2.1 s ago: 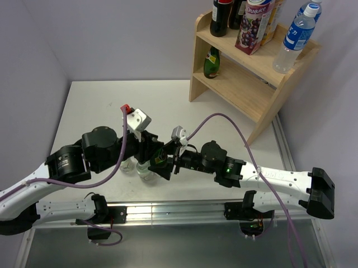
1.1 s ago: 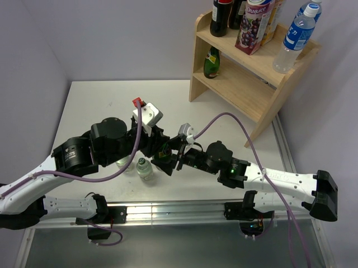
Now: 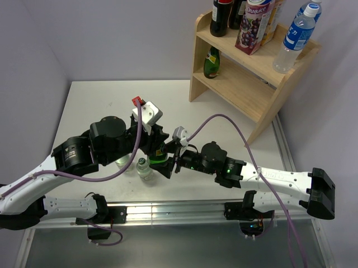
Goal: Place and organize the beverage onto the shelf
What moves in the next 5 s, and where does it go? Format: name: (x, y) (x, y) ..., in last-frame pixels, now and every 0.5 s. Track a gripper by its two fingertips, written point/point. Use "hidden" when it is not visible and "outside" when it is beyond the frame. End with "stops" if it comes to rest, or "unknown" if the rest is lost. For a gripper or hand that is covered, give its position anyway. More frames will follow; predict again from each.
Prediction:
green glass bottle: (158, 152) (160, 149) (162, 148) (166, 148) (182, 138) (208, 117) (221, 93) (227, 80) (227, 77) (225, 75) (225, 73)
robot's left gripper: (163, 128)/(168, 134) (163, 126)/(169, 131) (164, 127)/(169, 132) (161, 117)/(175, 131) (134, 95)/(160, 100) (89, 111)/(112, 104) (78, 127)/(101, 117) (85, 126)/(107, 119) (88, 126)/(109, 119) (89, 125)/(111, 119) (91, 125)/(112, 118)
robot's right gripper: (150, 165)/(157, 149) (145, 161)/(153, 143) (145, 157)/(153, 142) (150, 158)/(159, 143) (165, 148)/(178, 137) (200, 117)/(216, 116) (210, 93)/(227, 94) (219, 83)/(235, 85) (220, 79)/(235, 81) (221, 74)/(236, 78) (221, 72)/(236, 77)

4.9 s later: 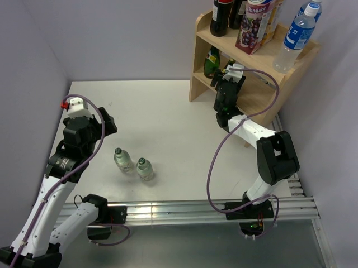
robot's right gripper: (221, 73)/(236, 77) (220, 71)/(235, 76) (221, 70)/(236, 75) (220, 75)/(236, 79) (221, 77)/(235, 81) (222, 75)/(236, 79) (222, 74)/(236, 77) (221, 74)/(236, 77) (219, 75)/(236, 78) (218, 79)/(237, 81) (220, 85)/(239, 87)

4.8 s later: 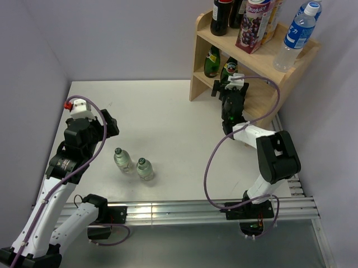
clear glass bottle: (123, 160) (123, 160) (123, 160) (123, 160) (122, 160) (118, 156) (108, 134) (113, 139) (116, 144) (120, 153) (131, 156)
robot's left gripper: (93, 126)/(115, 120) (89, 128)/(111, 121) (95, 136)/(115, 127) (105, 152)/(125, 147) (116, 154)/(122, 153) (112, 151)/(118, 150) (100, 133)/(107, 132) (103, 131)/(109, 131) (106, 131)/(112, 133) (112, 132)/(118, 135) (101, 109)/(121, 119)
robot's right gripper: (219, 82)/(238, 84) (218, 93)/(238, 94) (196, 115)/(215, 111) (187, 130)/(204, 123) (185, 135)/(201, 127) (182, 137)/(196, 128) (163, 149)/(171, 134) (133, 146)/(139, 128) (119, 155)/(121, 137) (115, 164)/(115, 148) (125, 180)/(125, 163)

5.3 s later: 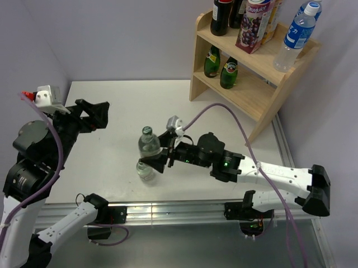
clear glass bottle: (149, 146) (212, 115) (236, 102) (239, 92) (242, 87) (243, 83) (243, 80) stops
robot's left gripper: (84, 105)/(108, 102) (89, 125)/(112, 119) (94, 130)/(116, 125) (97, 130)/(118, 126) (98, 129)/(119, 126) (98, 129)/(120, 126) stops
robot's right gripper: (141, 158)/(148, 141) (199, 117)/(216, 114) (226, 103)/(243, 106) (230, 94)/(247, 97) (235, 89)/(251, 94) (236, 84)/(251, 89) (236, 80)/(251, 86) (236, 77)/(251, 82) (235, 75)/(250, 80) (233, 78)/(250, 83) (230, 88)/(249, 92)

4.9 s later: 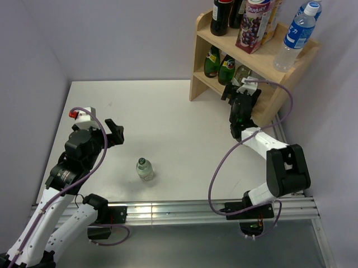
clear glass bottle: (144, 169) (144, 169) (144, 169) (144, 169) (144, 169) (141, 167) (137, 160) (138, 156) (142, 162) (144, 164) (148, 168)
robot's left gripper: (101, 130)/(122, 127) (100, 131)/(121, 126) (106, 137)/(126, 132) (125, 147)/(146, 147) (138, 160)/(147, 161) (137, 160)/(143, 161) (132, 151)/(139, 152) (132, 147)/(138, 150) (141, 149)/(146, 153) (144, 147)/(149, 151) (142, 132)/(157, 144)
robot's right gripper: (230, 87)/(249, 92) (225, 92)/(244, 96) (210, 103)/(230, 104) (197, 125)/(214, 120) (194, 132)/(210, 127) (192, 135)/(208, 128) (173, 155)/(182, 142) (150, 168)/(157, 152) (143, 173)/(149, 156) (141, 177)/(145, 162) (142, 183)/(143, 167)

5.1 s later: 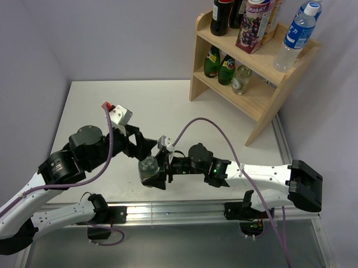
clear glass bottle: (149, 169) (175, 143) (212, 118) (248, 94) (250, 93) (252, 92) (254, 90) stops
robot's left gripper: (139, 129)/(157, 141) (103, 113)/(128, 109) (93, 114)/(117, 109) (101, 133)/(124, 131) (108, 131)/(130, 131) (111, 131)/(132, 131) (112, 131)/(134, 131) stops
robot's right gripper: (142, 182)/(145, 166) (166, 149)/(179, 140) (219, 113)/(236, 116) (242, 93)/(258, 101) (248, 92)/(263, 100) (249, 93)/(263, 102) (252, 91)/(265, 101) (253, 90)/(266, 100) (252, 90)/(266, 100) (249, 91)/(264, 101) (245, 91)/(262, 102)

